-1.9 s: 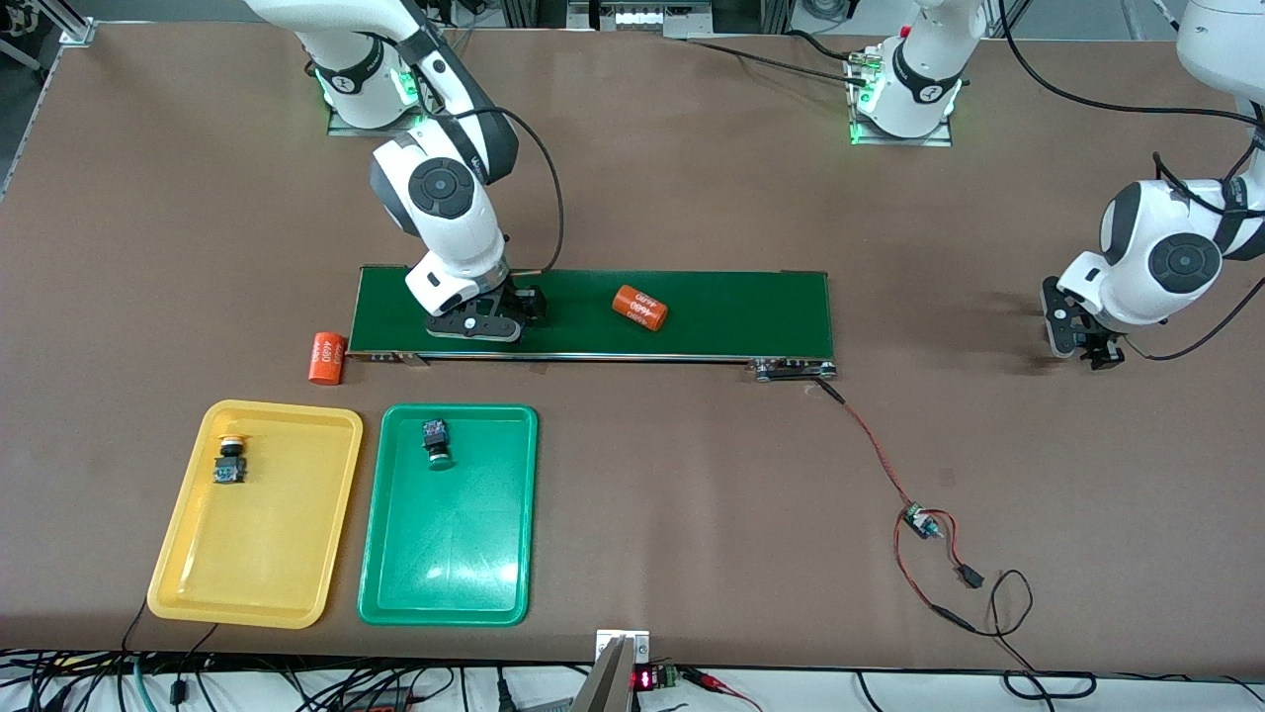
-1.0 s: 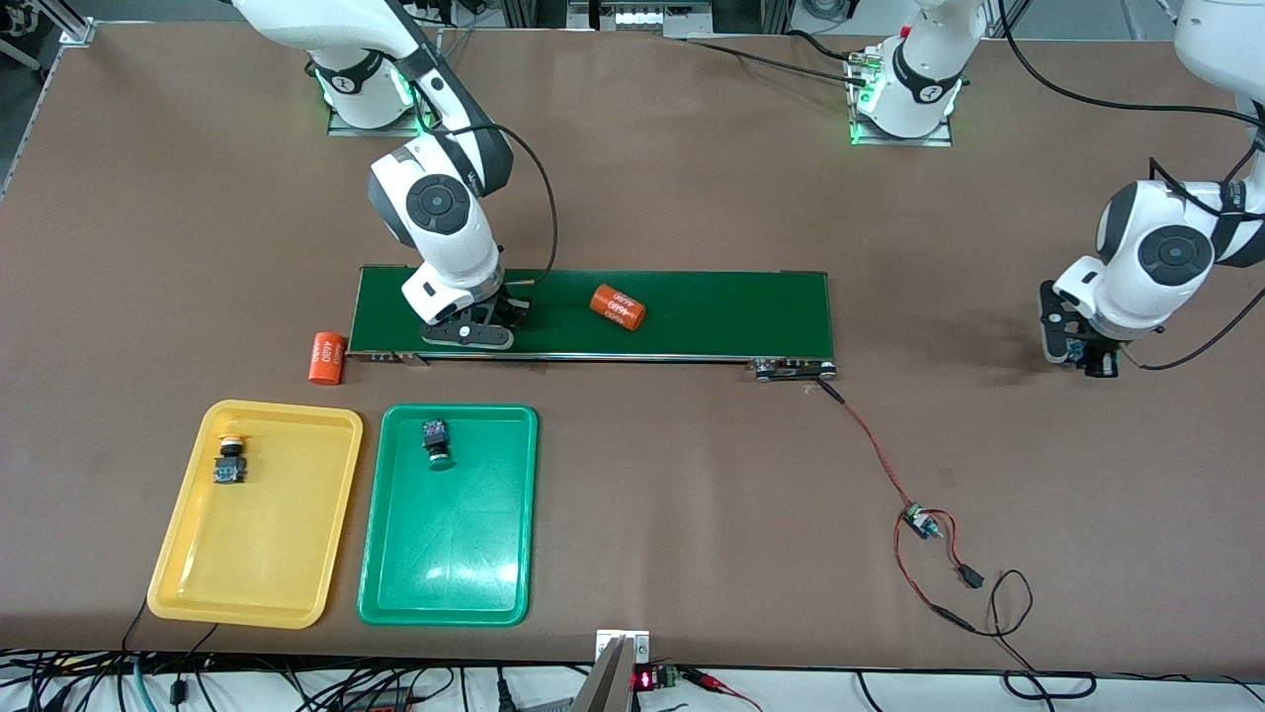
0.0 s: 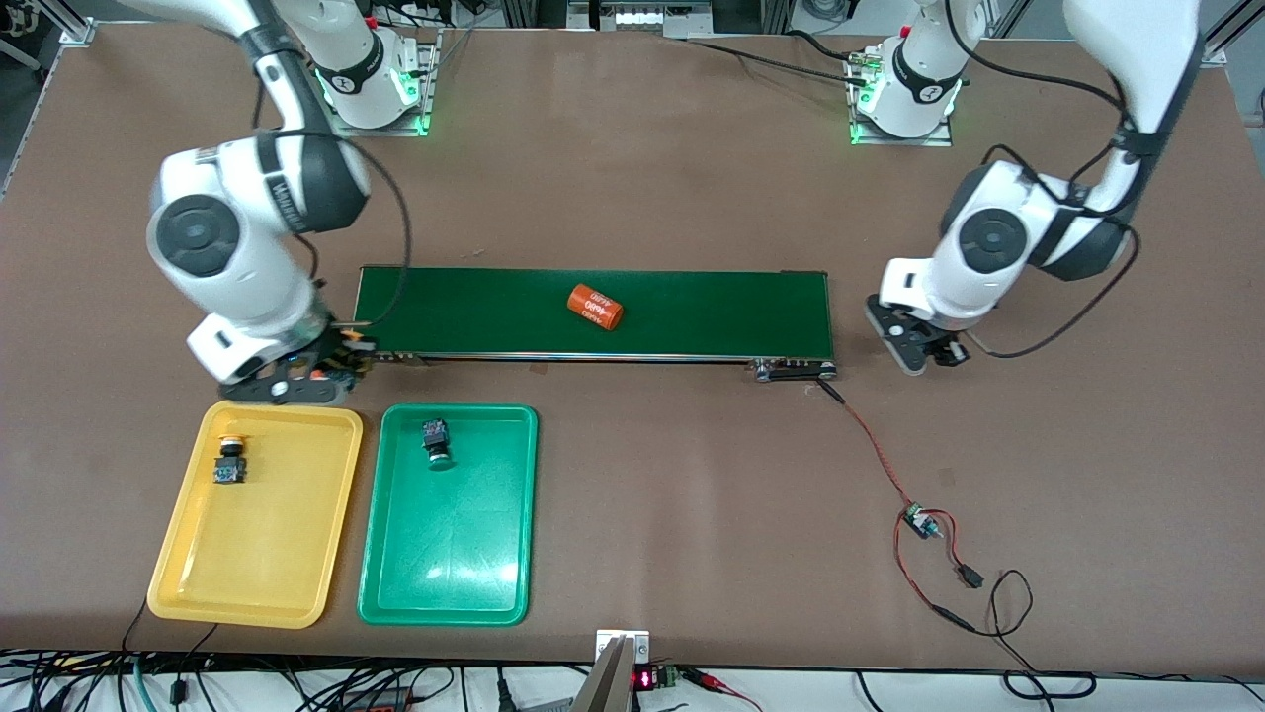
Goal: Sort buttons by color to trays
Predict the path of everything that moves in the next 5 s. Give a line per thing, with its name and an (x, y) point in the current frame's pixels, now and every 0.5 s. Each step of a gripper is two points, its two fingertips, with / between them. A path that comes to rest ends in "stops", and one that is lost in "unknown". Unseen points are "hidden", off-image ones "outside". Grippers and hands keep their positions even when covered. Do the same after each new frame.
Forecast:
yellow-capped push button: (340, 362) (260, 412) (240, 448) (256, 463) (265, 468) stops
green-capped push button: hidden hidden (793, 301) (749, 302) (746, 306) (737, 307) (725, 307) (713, 307) (702, 307) (690, 307) (678, 307)
orange cylinder: (595, 307) (583, 307) (570, 307) (561, 307) (549, 305) (538, 305) (527, 305) (516, 305) (504, 305) (492, 305) (480, 305)
robot's left gripper: (910, 334)/(924, 353) (875, 334)/(896, 348) (798, 312)/(822, 314) (741, 306)/(764, 302) (740, 313)/(789, 305) (846, 333)/(906, 323) (983, 318)/(1052, 319) (1034, 242)/(1118, 250) (1064, 245)/(1142, 256) stops
robot's right gripper: (327, 373)/(355, 374) (241, 420)/(270, 418) (230, 454)/(257, 452) (247, 475)/(273, 473) (245, 478)/(282, 476) (242, 462)/(295, 462) (240, 416)/(302, 419) (222, 362)/(289, 365) (272, 297)/(340, 302) (372, 278)/(438, 280) (426, 271)/(487, 271)

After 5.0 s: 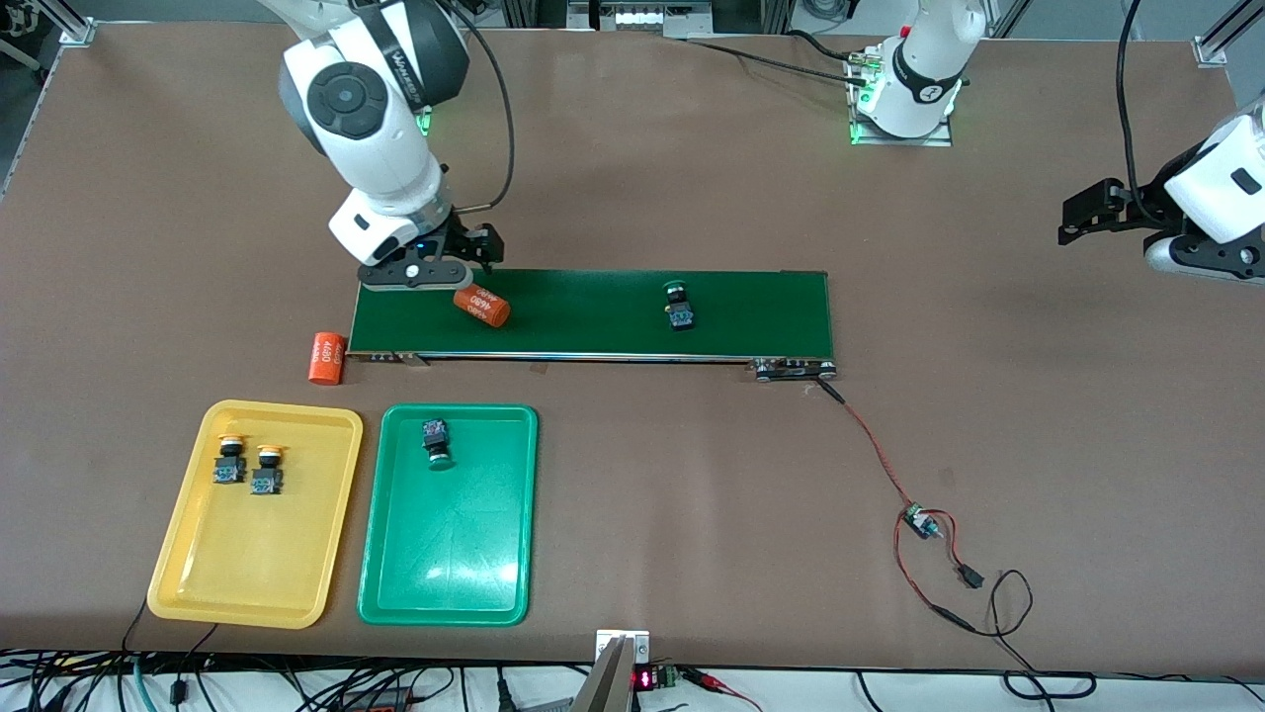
green-capped push button: (678, 307) (667, 307) (654, 307) (642, 307) (629, 307) (617, 307) (604, 307) (594, 307) (584, 306) (577, 302) (569, 298)
orange cylinder: (480, 305) (469, 305) (458, 304) (443, 303) (431, 303) (420, 303) (409, 301) (396, 301) (384, 301) (372, 302) (359, 304)
robot's left gripper: (1061, 239)/(1140, 250) (1066, 231)/(1147, 245) (1063, 225)/(1144, 239) (1067, 222)/(1149, 236) (1065, 218)/(1147, 233) stops
robot's right gripper: (425, 271)/(486, 271) (468, 281)/(526, 280) (481, 288)/(538, 289) (491, 297)/(547, 299) (503, 294)/(558, 295) (509, 293)/(564, 296) (526, 290)/(580, 292) (531, 290)/(584, 292) (529, 293)/(582, 295) stops

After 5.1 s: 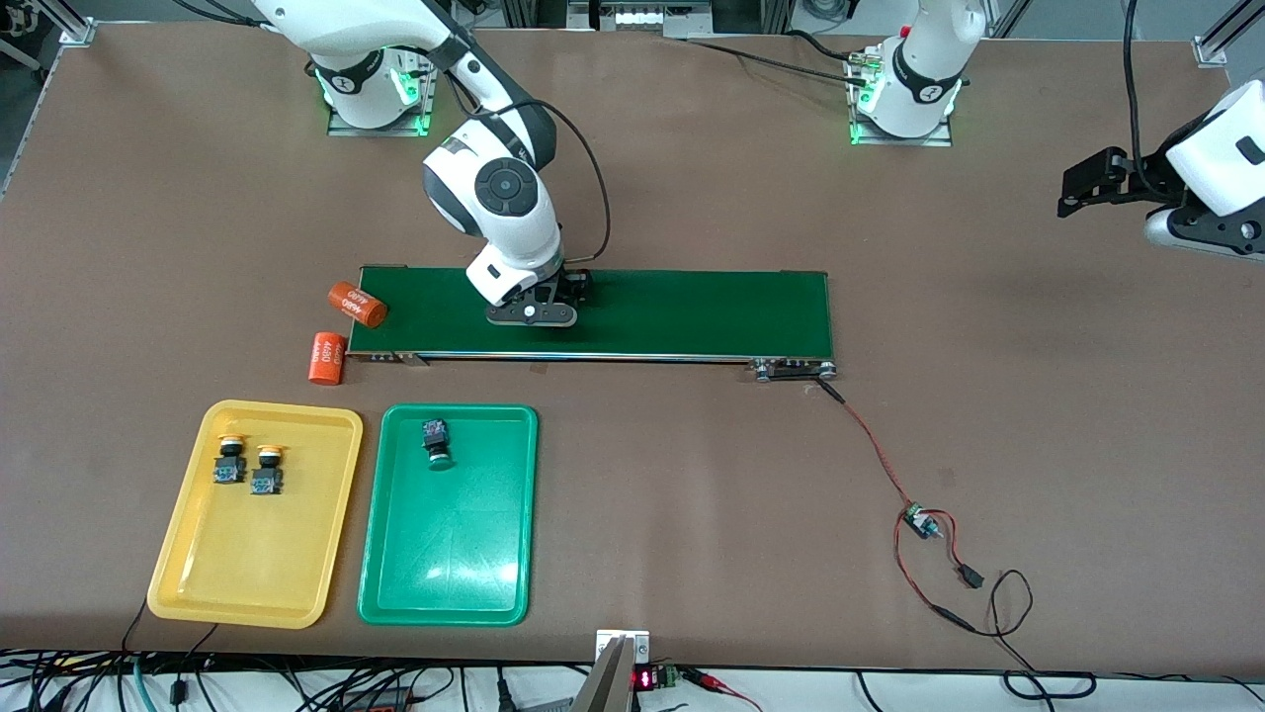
green-capped push button: (567, 297) (542, 311) (513, 329) (457, 404) (474, 453) (489, 469) (491, 475) stops
orange cylinder: (356, 305) (350, 289) (345, 275) (352, 275) (364, 271) (363, 271) (362, 271) hidden hidden hidden hidden
robot's left gripper: (1061, 211)/(1142, 225) (1061, 209)/(1141, 224) (1061, 209)/(1141, 224) (1061, 209)/(1141, 223) (1060, 212)/(1141, 226) (1067, 222)/(1148, 236) (1072, 229)/(1152, 242) (1075, 236)/(1157, 249) stops
robot's right gripper: (525, 302)/(574, 304) (533, 310)/(557, 311) (487, 342)/(514, 344) (421, 411)/(451, 410) (466, 457)/(493, 452) (472, 476)/(498, 470) (473, 478)/(499, 471) (461, 478)/(510, 465) (444, 476)/(501, 463) (388, 441)/(452, 432) (303, 372)/(376, 368)

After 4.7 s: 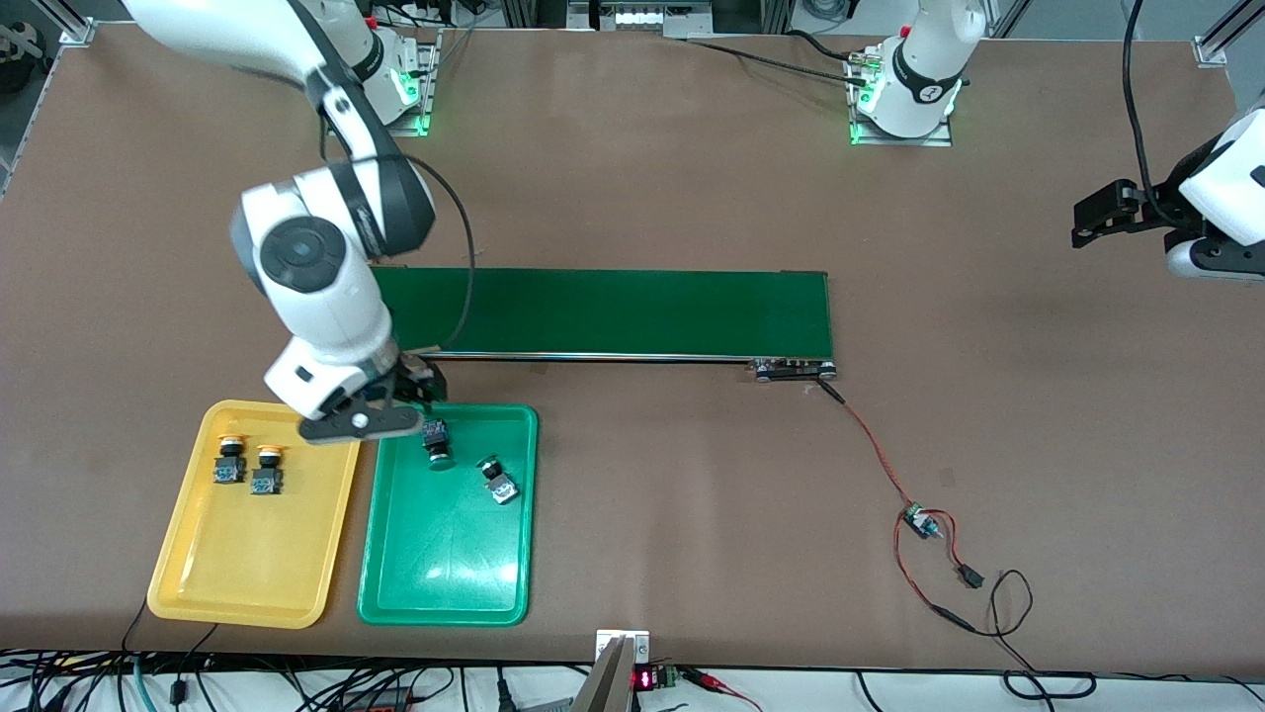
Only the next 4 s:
robot's right gripper: (354, 413)/(422, 407) (268, 348)/(342, 348) (169, 269)/(249, 277) (160, 242)/(236, 248) (170, 244)/(244, 250) (168, 244)/(241, 250) (144, 245)/(217, 253) stops

